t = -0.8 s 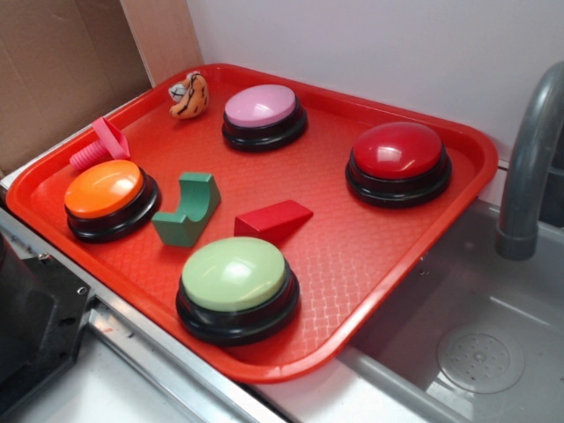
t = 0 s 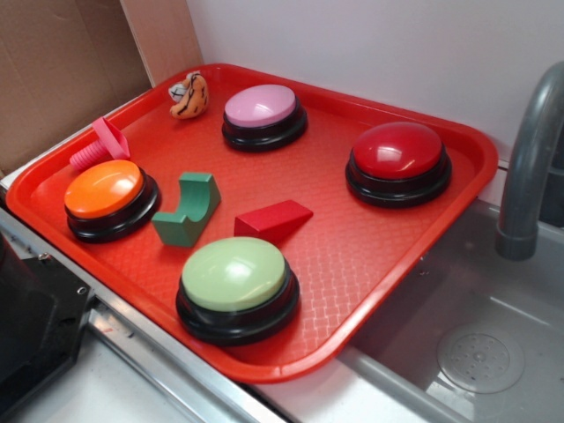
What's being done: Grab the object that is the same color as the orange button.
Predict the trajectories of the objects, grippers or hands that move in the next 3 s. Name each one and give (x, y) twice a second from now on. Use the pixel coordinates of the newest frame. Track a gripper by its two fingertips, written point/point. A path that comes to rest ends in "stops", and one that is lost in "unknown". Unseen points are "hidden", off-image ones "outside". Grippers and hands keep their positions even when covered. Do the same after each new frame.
orange plush tiger toy: (189, 96) (189, 96) (189, 96) (185, 97) (176, 99) (180, 101) (159, 62)
robot's right gripper: outside (69, 27)/(137, 13) (111, 64)/(170, 48) (147, 81)/(202, 68) (165, 106)/(217, 95) (177, 115)/(212, 109) (162, 74)/(198, 77)

